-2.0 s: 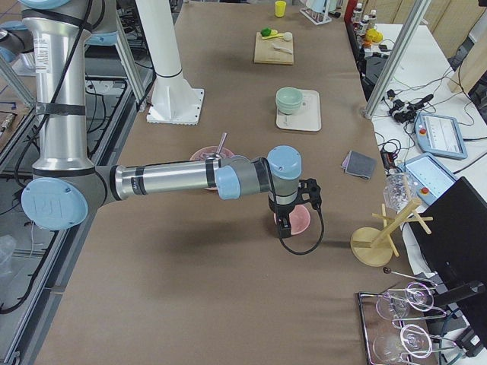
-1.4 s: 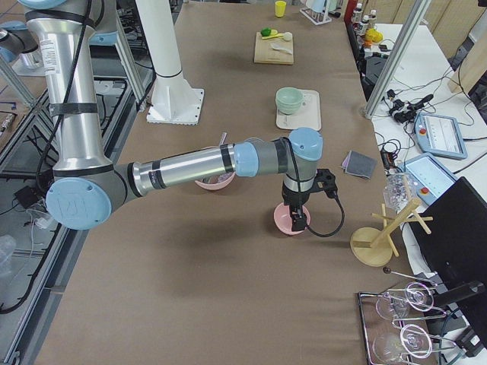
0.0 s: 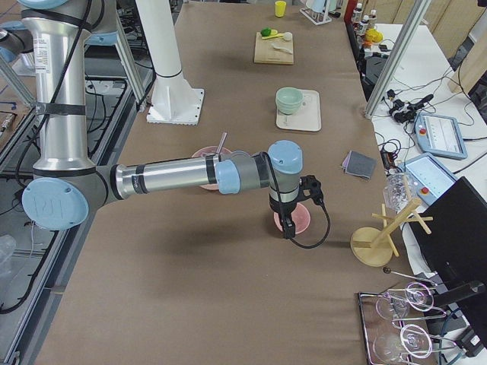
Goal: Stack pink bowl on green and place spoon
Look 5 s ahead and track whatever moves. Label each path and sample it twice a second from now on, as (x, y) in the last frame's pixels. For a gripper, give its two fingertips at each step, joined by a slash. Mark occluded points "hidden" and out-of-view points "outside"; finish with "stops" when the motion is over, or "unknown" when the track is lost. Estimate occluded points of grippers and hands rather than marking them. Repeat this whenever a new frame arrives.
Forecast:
small pink bowl: (291, 218) (291, 218) (291, 218) (290, 218) (288, 217) (298, 195) (301, 151) (294, 100) (292, 94) stops
left gripper: (289, 239)/(289, 233) (290, 239)/(290, 233) (291, 239)/(291, 233) (290, 238)/(290, 232) (288, 236)/(288, 232) (298, 211)/(298, 208) (298, 165)/(299, 162) (286, 111)/(287, 108) (282, 103)/(284, 101) (280, 99)/(282, 97) (279, 98)/(282, 96)
right gripper: outside outside outside outside outside (279, 10)/(279, 8) (280, 18)/(280, 15) (282, 33)/(282, 30) (284, 37)/(284, 34) (285, 40)/(285, 37) (285, 44)/(285, 41)

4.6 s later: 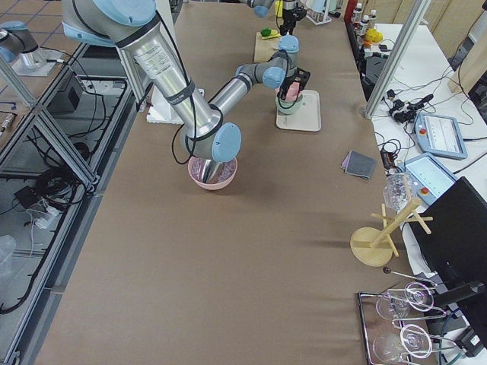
white spoon: (282, 49) (282, 49) (282, 49) (282, 49) (282, 49) (282, 49) (284, 56) (289, 69) (292, 79) (292, 85) (293, 88)
left gripper: (279, 98)/(282, 97) (279, 98)/(282, 96) (279, 98)/(282, 96) (279, 100)/(282, 97) (283, 105)/(285, 102) (286, 111)/(287, 107) (288, 134)/(289, 130) (288, 171)/(289, 166) (288, 190)/(289, 185) (289, 195)/(289, 191) (289, 198)/(290, 194)
right gripper: (285, 41)/(285, 38) (285, 45)/(285, 42) (285, 48)/(285, 45) (285, 51)/(285, 48) (286, 51)/(286, 49) (286, 52)/(286, 49) (289, 59)/(289, 57) (294, 72)/(294, 70) (297, 82)/(297, 79) stops

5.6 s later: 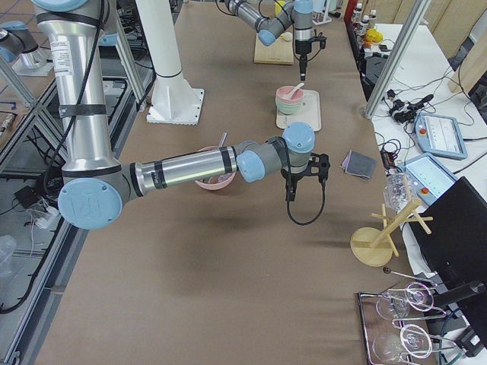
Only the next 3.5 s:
left gripper: (290, 202)/(291, 197) (294, 212)/(294, 207) (297, 223)/(298, 217) (298, 229)/(298, 224) (295, 232)/(295, 227) stops
right gripper: (303, 81)/(303, 78) (294, 50)/(294, 48) (284, 19)/(284, 17) outside outside outside outside outside

